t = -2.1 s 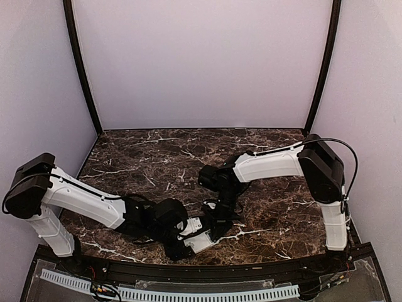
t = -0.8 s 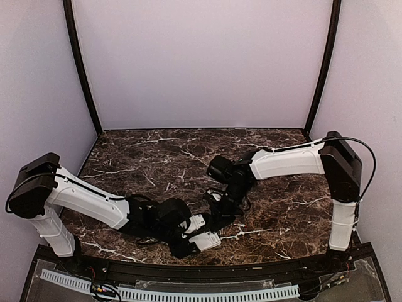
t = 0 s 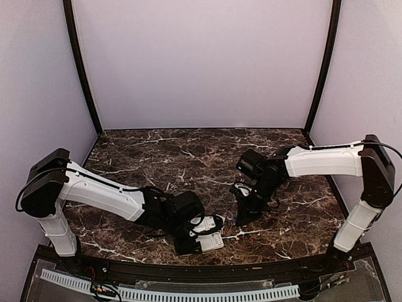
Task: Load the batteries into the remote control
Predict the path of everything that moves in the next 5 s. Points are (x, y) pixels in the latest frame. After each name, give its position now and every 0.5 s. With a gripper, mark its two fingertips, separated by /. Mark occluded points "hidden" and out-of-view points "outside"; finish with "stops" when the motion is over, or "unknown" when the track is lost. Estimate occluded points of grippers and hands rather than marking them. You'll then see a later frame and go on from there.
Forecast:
white remote control: (202, 244) (211, 244) (215, 245) stops
blue battery: (235, 220) (236, 221) (237, 221) (236, 229) (233, 238) (231, 243) stops
robot's left gripper: (197, 239)/(201, 253) (204, 238)/(206, 253) (210, 237)/(212, 256) (198, 239)/(200, 260) (201, 242)/(204, 256) stops
robot's right gripper: (237, 225)/(239, 225) (239, 226)/(240, 226) (240, 226)/(241, 226) (238, 233)/(239, 232) (233, 243)/(235, 243) (234, 248)/(235, 248) (233, 248)/(234, 248) (233, 243)/(234, 243) (234, 244)/(235, 244) (233, 244)/(235, 244) (229, 242)/(235, 242)

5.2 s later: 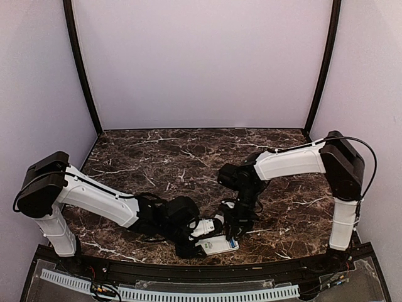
robot's right gripper: (229, 240)/(235, 239) (237, 240)/(243, 240) (230, 241)/(236, 241) (231, 245)/(236, 244) (230, 246)/(233, 246) (232, 248)/(233, 248) (232, 246)/(234, 245) (231, 245)/(233, 245) (231, 244)/(232, 244) (230, 243)/(232, 243) (228, 241)/(233, 241)

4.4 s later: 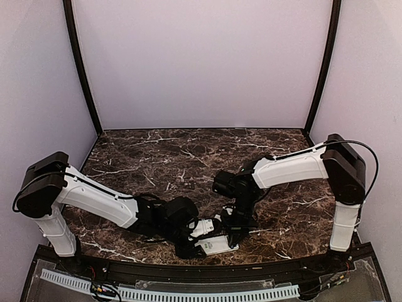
robot's right gripper: (230, 244)/(232, 244) (228, 241)/(233, 241) (225, 234)/(231, 234) (228, 215)/(233, 212) (238, 235)/(236, 226) (236, 254)/(233, 248) (233, 251)/(231, 247) (232, 250)/(230, 247) (232, 249)/(230, 246) stops

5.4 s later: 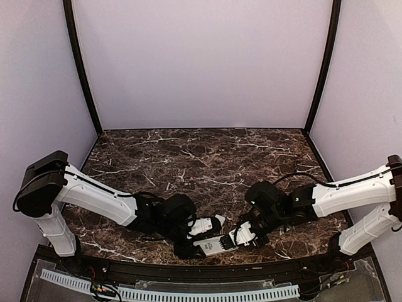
robot's right gripper: (233, 246)/(230, 241) (236, 247)/(233, 242) (234, 247)/(232, 244) (234, 247)/(232, 244) (234, 248)/(232, 244) (234, 249)/(231, 245) (233, 249)/(230, 245) (232, 249)/(229, 245) (231, 248)/(230, 246) (227, 244)/(225, 239) (224, 204)/(227, 198)

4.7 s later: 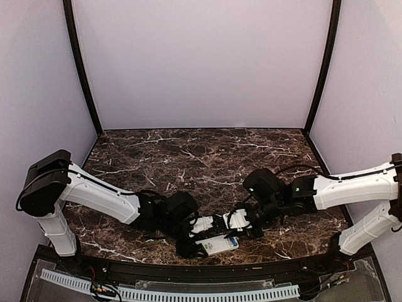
blue battery: (233, 242) (233, 241) (232, 240) (231, 239) (229, 237) (228, 237) (229, 238) (229, 238) (229, 234) stops
robot's left gripper: (203, 241)/(206, 257) (202, 242)/(205, 258) (203, 244)/(209, 261) (203, 245)/(210, 260) (201, 246)/(210, 261) (180, 252)/(192, 274) (178, 247)/(190, 274) (187, 242)/(201, 269) (193, 240)/(208, 265) (200, 243)/(213, 266) (202, 247)/(211, 263)
robot's right gripper: (225, 237)/(223, 231) (228, 195)/(231, 193) (233, 227)/(236, 226) (231, 239)/(235, 237) (231, 241)/(234, 240) (230, 238)/(236, 236) (229, 236)/(234, 233) (229, 236)/(234, 233) (229, 236)/(234, 234) stops

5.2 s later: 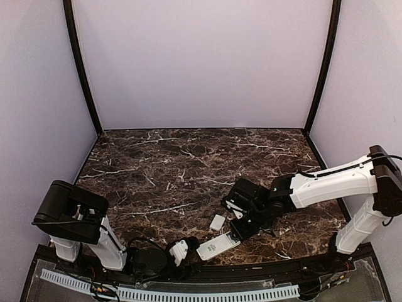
robot's right gripper: (232, 237)/(237, 234) (233, 236)/(237, 234) (232, 237)/(234, 235) (232, 239)/(235, 237) (232, 241)/(234, 240) (236, 238)/(237, 237) (234, 240)/(235, 239) (238, 243)/(240, 242) (235, 241)/(236, 241) (233, 239)/(234, 239) (231, 240)/(234, 239)

